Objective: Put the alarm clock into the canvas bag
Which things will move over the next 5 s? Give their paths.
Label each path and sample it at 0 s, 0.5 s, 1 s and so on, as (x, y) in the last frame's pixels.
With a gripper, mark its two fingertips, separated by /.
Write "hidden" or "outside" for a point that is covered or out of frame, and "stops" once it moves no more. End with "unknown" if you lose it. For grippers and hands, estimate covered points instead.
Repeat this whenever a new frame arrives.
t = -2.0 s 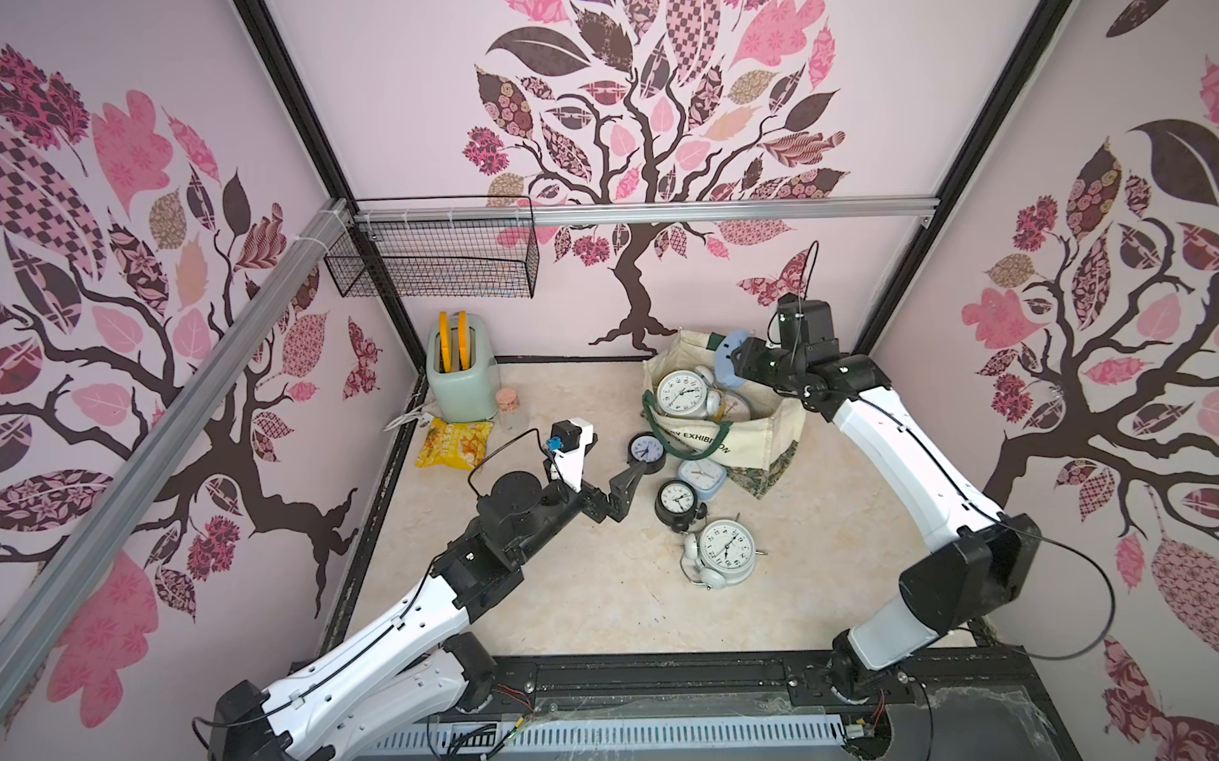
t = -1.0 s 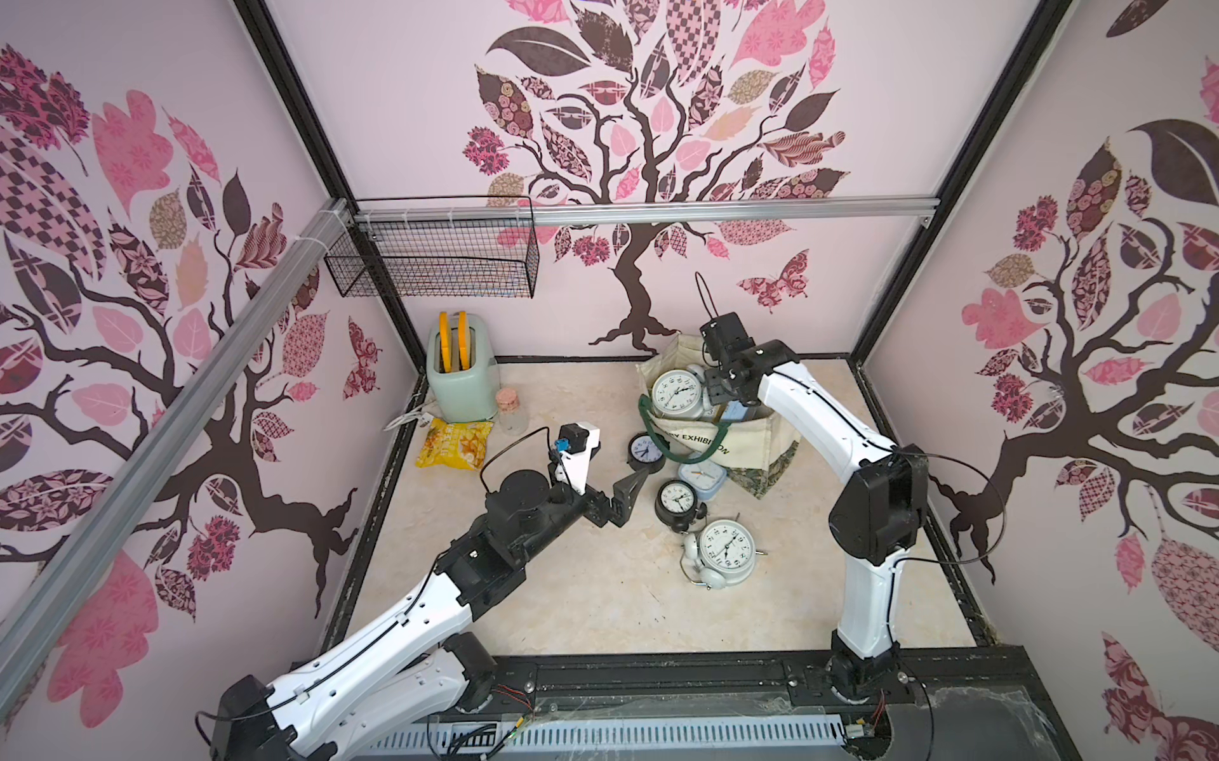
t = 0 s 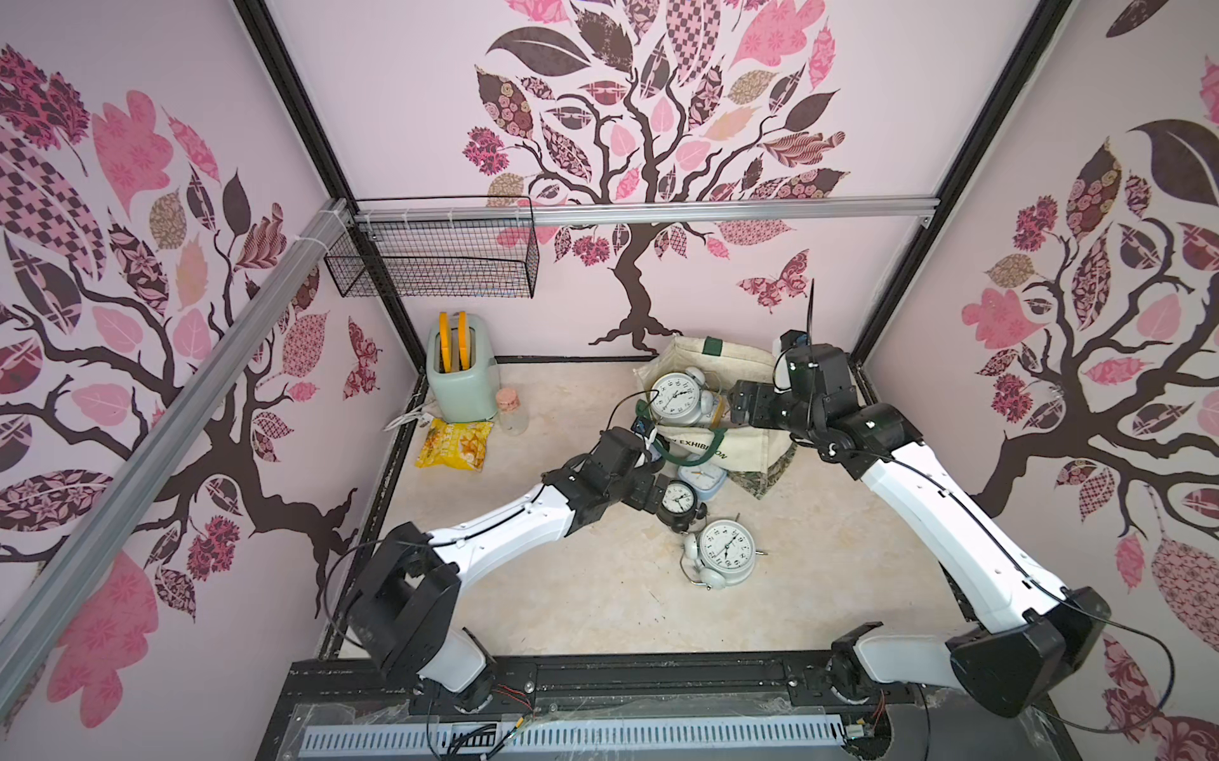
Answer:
robot's left gripper: (622, 462)/(664, 483) (626, 447)/(665, 463) (634, 423)/(676, 442) (570, 460)/(617, 470) (559, 470)/(606, 476) (564, 469)/(611, 477) (606, 469)/(647, 484) (624, 454)/(663, 469) (625, 442)/(664, 456) (623, 444)/(657, 453) (597, 432)/(637, 439)
robot's right gripper: (728, 394)/(778, 399) (731, 403)/(780, 408) (716, 410)/(764, 412) (652, 450)/(697, 428) (648, 457)/(680, 436) (661, 444)/(663, 443) (705, 398)/(707, 397) (697, 405)/(698, 405) (694, 409)/(696, 409) (685, 410)/(697, 408) (675, 402)/(710, 398)

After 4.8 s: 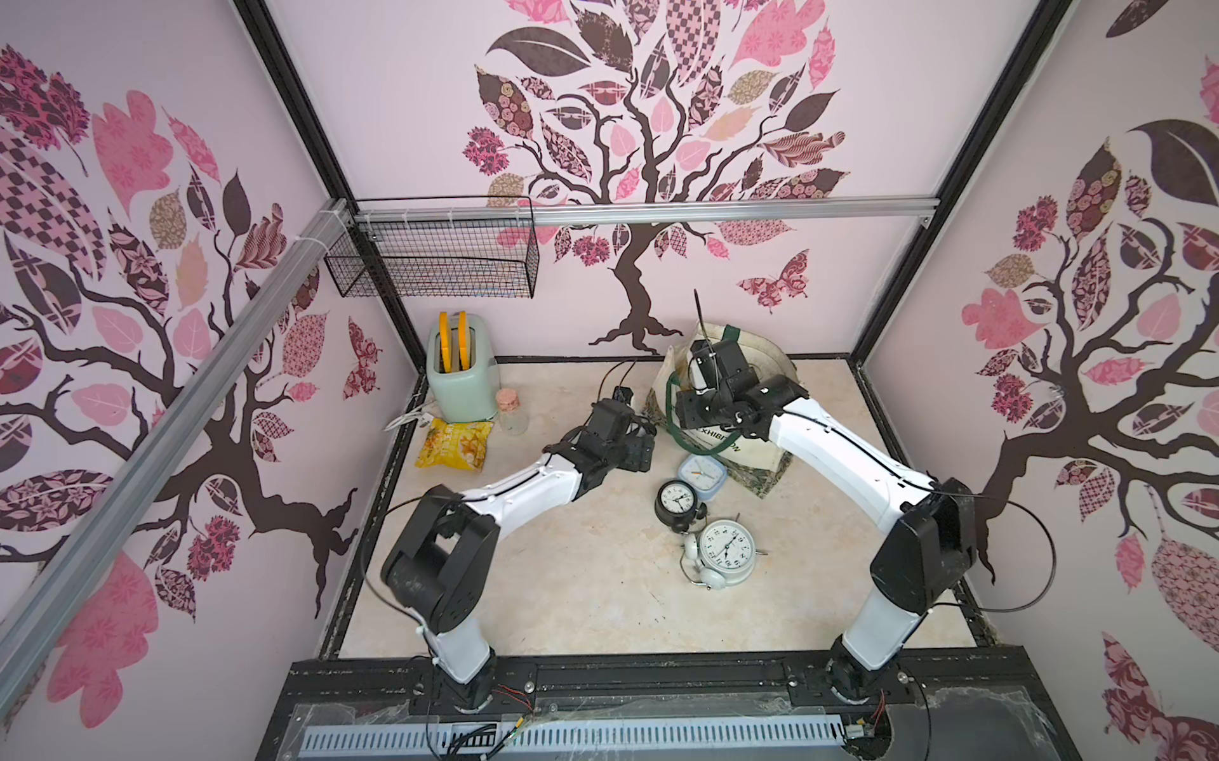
black alarm clock with lavender face: (632, 441) (609, 443) (623, 453) (630, 459) (630, 460) (673, 431) (715, 402) (724, 389) (712, 387) (710, 375) hidden
robot's left gripper: (612, 436)/(649, 444) (590, 437)/(630, 453) (617, 445)/(651, 474) (621, 447)/(655, 477) (620, 445)/(654, 475) (603, 436)/(646, 466) (596, 439)/(640, 467) (599, 443)/(642, 471) (602, 448)/(645, 475) (617, 470)/(658, 498) (655, 497)/(692, 529)
robot's right gripper: (677, 409)/(703, 405) (670, 391)/(715, 388) (633, 457)/(666, 449) (633, 468)/(655, 466) (637, 463)/(652, 463) (696, 387)/(713, 392) (746, 385)/(766, 390) (705, 395)/(724, 396) (691, 395)/(717, 395) (698, 371)/(736, 375) (724, 414)/(767, 421)

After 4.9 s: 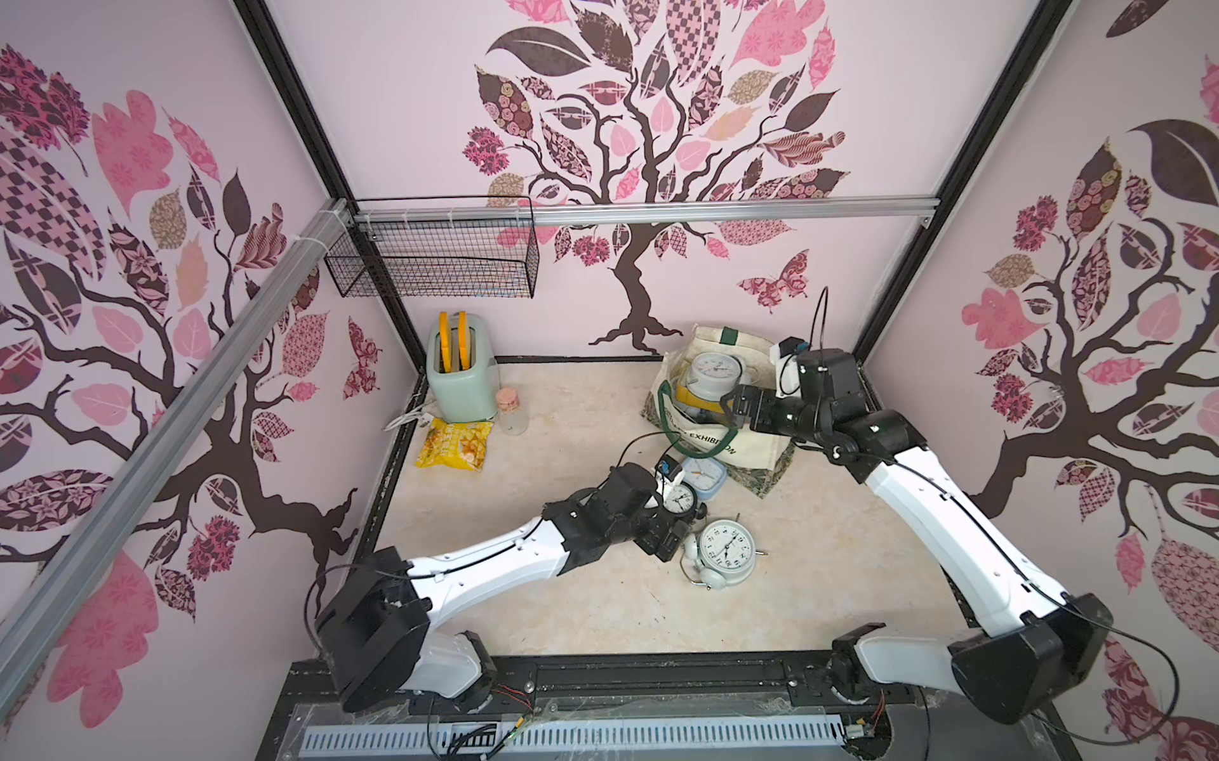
black alarm clock with white face: (678, 504) (678, 504) (678, 504) (678, 504) (675, 503) (642, 478) (611, 451) (611, 455) (611, 455) (611, 453) (642, 421)
robot's left gripper: (652, 499)/(689, 531) (655, 496)/(691, 524) (658, 490)/(694, 516) (655, 486)/(691, 509) (658, 488)/(689, 508) (609, 465)/(647, 476) (583, 452)/(622, 447) (584, 457)/(622, 451) (585, 457)/(622, 450) (585, 458)/(622, 451) (571, 444)/(618, 439)
robot's right gripper: (721, 400)/(765, 407) (736, 446)/(777, 453) (731, 460)/(772, 467) (730, 461)/(769, 468) (729, 460)/(768, 467) (723, 453)/(761, 460) (657, 460)/(688, 462) (635, 462)/(655, 465) (631, 464)/(640, 465) (633, 462)/(635, 462) (639, 431)/(641, 432)

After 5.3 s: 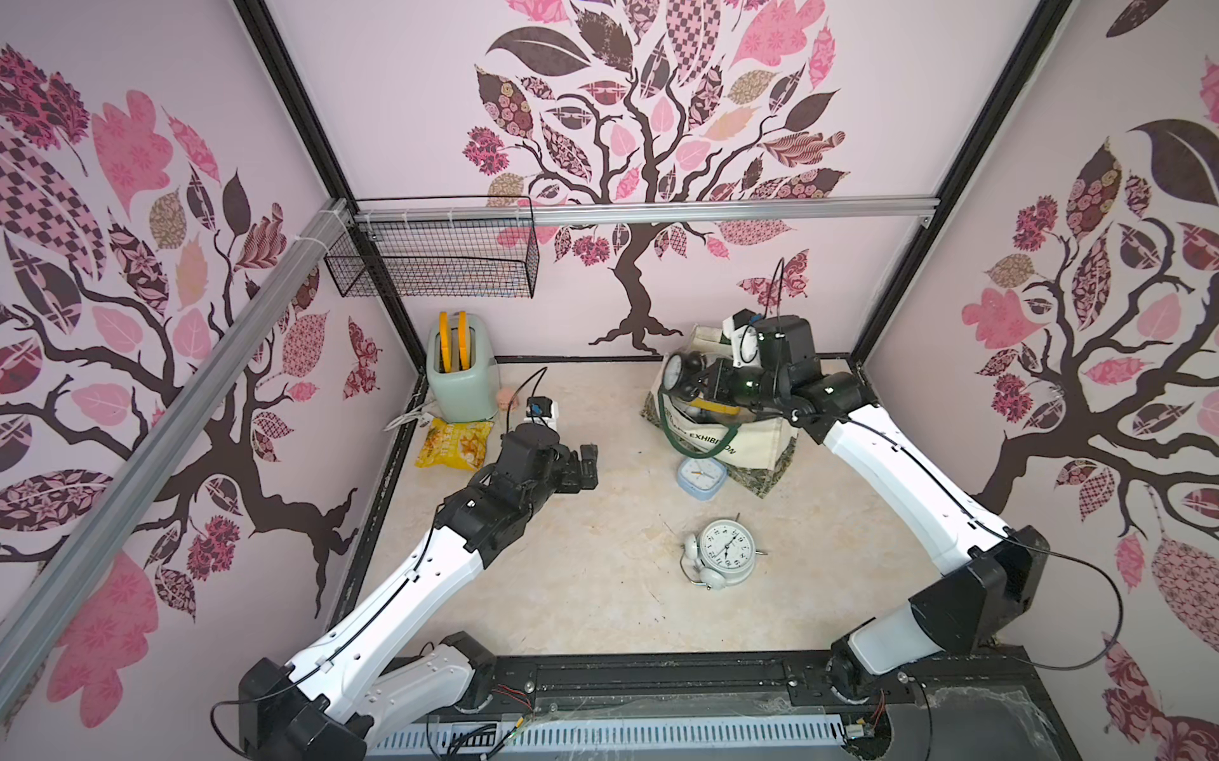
black alarm clock with white face: (688, 377) (695, 380) (689, 389) (683, 397) (683, 405) stops
white twin-bell alarm clock: (722, 552) (722, 552) (722, 552) (722, 552) (722, 552) (722, 552) (722, 552) (716, 551) (701, 549) (664, 532) (644, 521)
robot's left gripper: (545, 449)/(596, 450) (545, 471)/(594, 476) (549, 468)/(598, 474) (553, 468)/(601, 474) (577, 478)/(621, 490) (635, 522)/(672, 556) (647, 548)/(685, 580) (648, 545)/(691, 569) (635, 539)/(678, 559) (582, 494)/(625, 502) (570, 451)/(616, 457)
robot's right gripper: (691, 380)/(693, 380) (701, 379)/(703, 380) (684, 377)/(685, 377) (688, 394)/(701, 396) (691, 376)/(720, 381) (724, 414)/(767, 425) (737, 506)/(780, 522) (725, 522)/(764, 538) (707, 538)/(744, 555) (657, 559)/(693, 571) (645, 515)/(683, 516)

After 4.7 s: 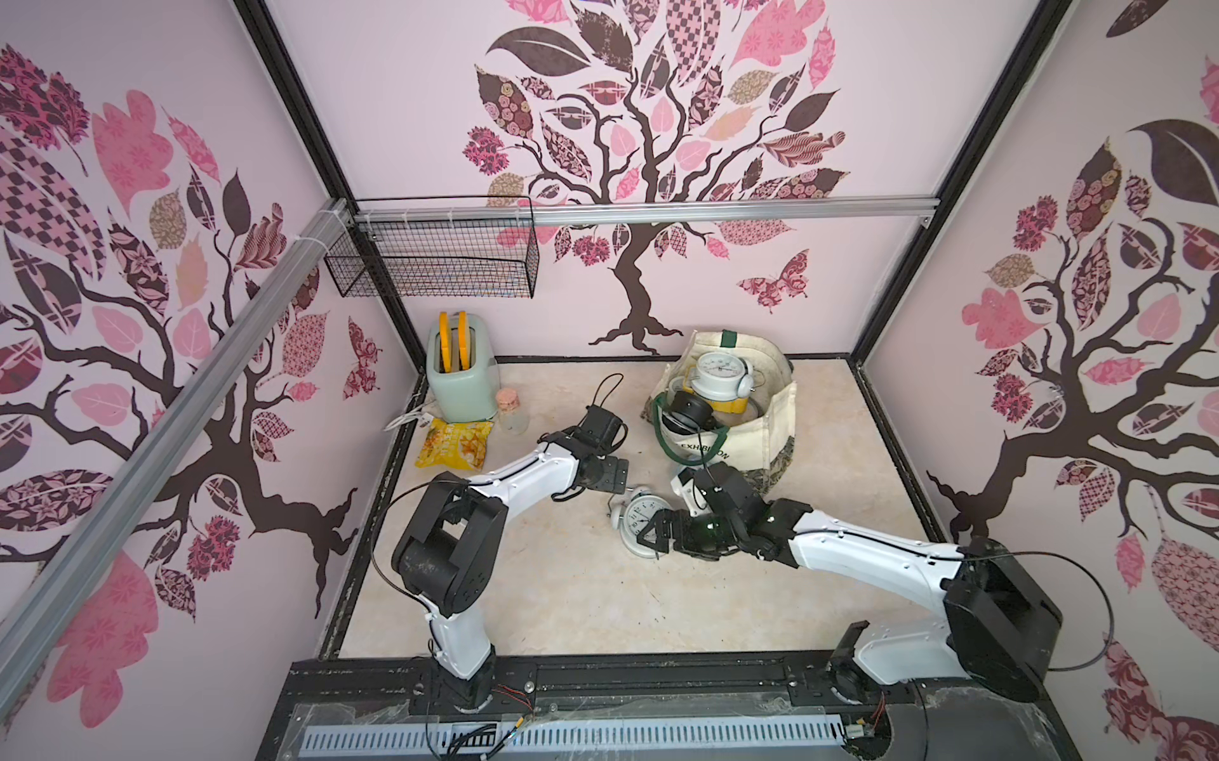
white twin-bell alarm clock: (644, 521) (644, 521) (629, 526) (624, 530) (625, 532) (625, 534) (625, 536) (619, 534) (616, 486) (639, 378) (680, 379)
robot's left gripper: (574, 472)/(617, 479) (554, 460)/(602, 463) (536, 493)/(586, 493) (538, 498)/(587, 500) (544, 511)/(591, 515) stops
robot's right gripper: (639, 539)/(674, 547) (645, 518)/(684, 516) (622, 548)/(661, 541) (627, 531)/(665, 525) (629, 476)/(653, 466) (619, 504)/(638, 490) (625, 502)/(638, 492) (630, 502)/(633, 499) (633, 478)/(635, 476) (659, 359)/(662, 358) (720, 326)/(723, 325)

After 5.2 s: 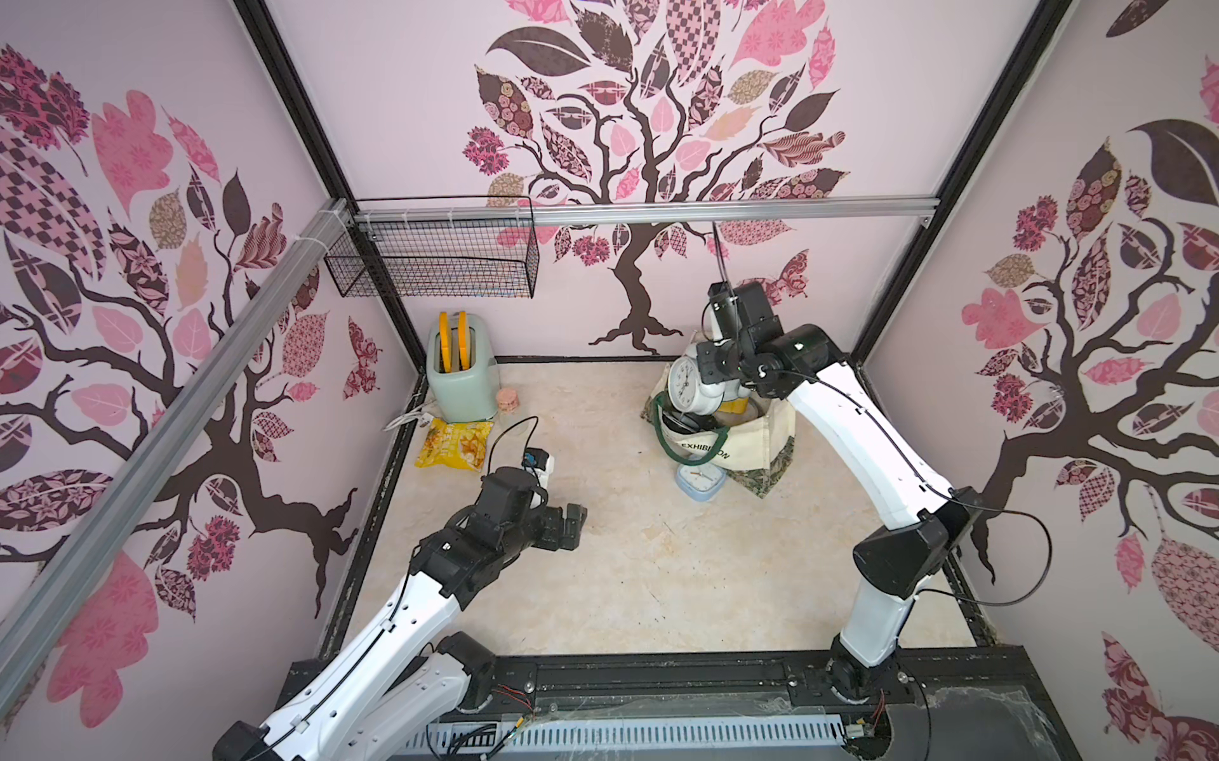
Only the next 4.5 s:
white twin-bell alarm clock: (697, 382) (710, 406) (720, 413) (728, 419) stops
light blue square alarm clock: (701, 478) (701, 478) (701, 478) (701, 478) (701, 478) (701, 481) (702, 480) (704, 479) (706, 487) (669, 475)
robot's left gripper: (537, 504)/(585, 513) (539, 505)/(586, 515) (541, 505)/(588, 516) (564, 512)/(608, 527) (627, 498)/(665, 521) (660, 485)/(692, 512) (675, 472)/(707, 498) (683, 467)/(714, 493) (687, 476)/(716, 502) (645, 486)/(682, 510)
robot's right gripper: (713, 355)/(716, 355) (743, 385)/(746, 385) (766, 387)/(770, 387) (750, 382)/(778, 385) (745, 385)/(791, 396) (741, 409)/(782, 420) (734, 414)/(773, 424) (731, 419)/(769, 429) stops

